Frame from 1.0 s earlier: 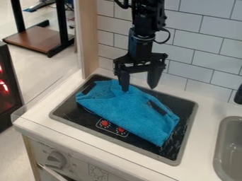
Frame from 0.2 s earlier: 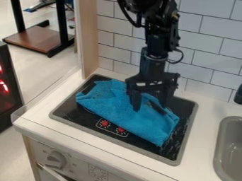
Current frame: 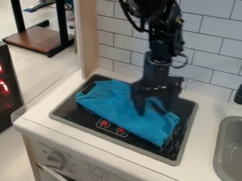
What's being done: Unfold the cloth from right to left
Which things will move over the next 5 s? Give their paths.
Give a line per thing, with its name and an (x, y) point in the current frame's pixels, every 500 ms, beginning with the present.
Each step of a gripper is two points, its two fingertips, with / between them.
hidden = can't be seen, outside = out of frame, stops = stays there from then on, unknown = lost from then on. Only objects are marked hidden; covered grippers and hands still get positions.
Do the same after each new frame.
blue cloth: (129, 111) (129, 111) (129, 111) (129, 111) (129, 111) (128, 110) (127, 112) (127, 113) (126, 115) (126, 117) (126, 118)
black robot gripper: (141, 116)/(169, 112) (156, 121)/(183, 118) (160, 126)/(188, 125) (165, 126)/(181, 125) (168, 126)/(178, 125) (159, 117)/(166, 116) (144, 123)/(151, 122) (129, 135)/(136, 133) (114, 146)/(121, 145) (107, 146)/(120, 143) (106, 136)/(127, 133)

